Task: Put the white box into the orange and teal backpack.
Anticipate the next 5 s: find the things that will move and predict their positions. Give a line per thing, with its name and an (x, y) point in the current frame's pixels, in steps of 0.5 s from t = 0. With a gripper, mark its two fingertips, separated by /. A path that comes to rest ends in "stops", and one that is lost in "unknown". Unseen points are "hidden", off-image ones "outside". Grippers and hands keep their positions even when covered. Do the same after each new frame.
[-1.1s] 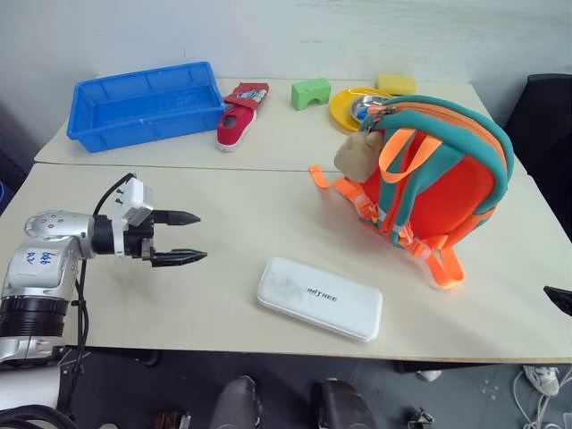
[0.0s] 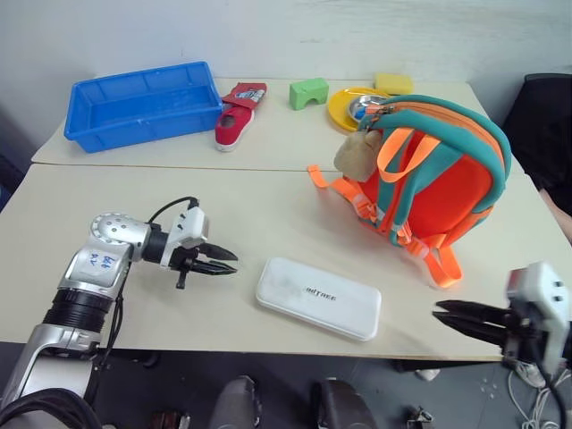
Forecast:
white box: (319, 298) (319, 298) (329, 301) (326, 300) (318, 281) (315, 287) (315, 285) (316, 280) (304, 256) (275, 207) (252, 161)
left gripper: (239, 259)/(238, 271) (257, 274)/(256, 279) (267, 288)/(266, 291) (266, 279)/(265, 282) (265, 282)/(263, 287) (256, 273)/(251, 280) (276, 268)/(264, 272) (296, 266)/(284, 270) (281, 243)/(272, 248) (252, 202)/(245, 208) (229, 161)/(223, 170)
right gripper: (435, 303)/(432, 313) (397, 304)/(397, 307) (385, 274)/(386, 277) (391, 309)/(392, 312) (378, 281)/(379, 283) (385, 293)/(385, 295) (382, 294)/(382, 297) (376, 295)/(376, 298) (375, 272)/(376, 276) (373, 211)/(374, 216) (372, 182)/(373, 187)

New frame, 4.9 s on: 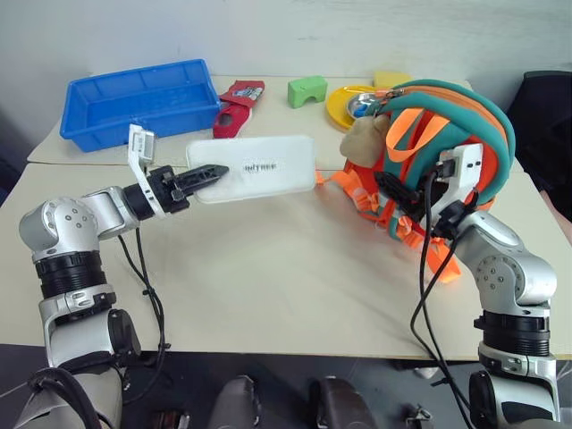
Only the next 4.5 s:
white box: (251, 169) (254, 130) (297, 124) (304, 171) hidden hidden hidden hidden hidden hidden
orange and teal backpack: (433, 163) (425, 186) (425, 207) (435, 206) (425, 207) (423, 211) (422, 209) (420, 211) (420, 215) (424, 215)
beige plush zipper charm: (365, 141) (349, 179) (372, 215) (382, 215) (366, 220) (347, 205) (345, 202) (322, 188) (291, 202) (298, 239)
left gripper: (229, 168)/(223, 176) (231, 135)/(224, 145) (254, 131)/(245, 140) (271, 174)/(265, 180) (393, 190)/(391, 202) (311, 171)/(308, 211) (344, 167)/(350, 213) (323, 168)/(331, 200) (293, 193)/(297, 211) (304, 240)/(307, 251)
right gripper: (374, 173)/(375, 178) (360, 220)/(365, 223) (421, 240)/(425, 243) (419, 236)/(424, 240) (395, 235)/(399, 239) (390, 246)/(394, 249) (387, 240)/(392, 244) (393, 242)/(397, 246) (405, 248)/(409, 252) (408, 251)/(413, 255)

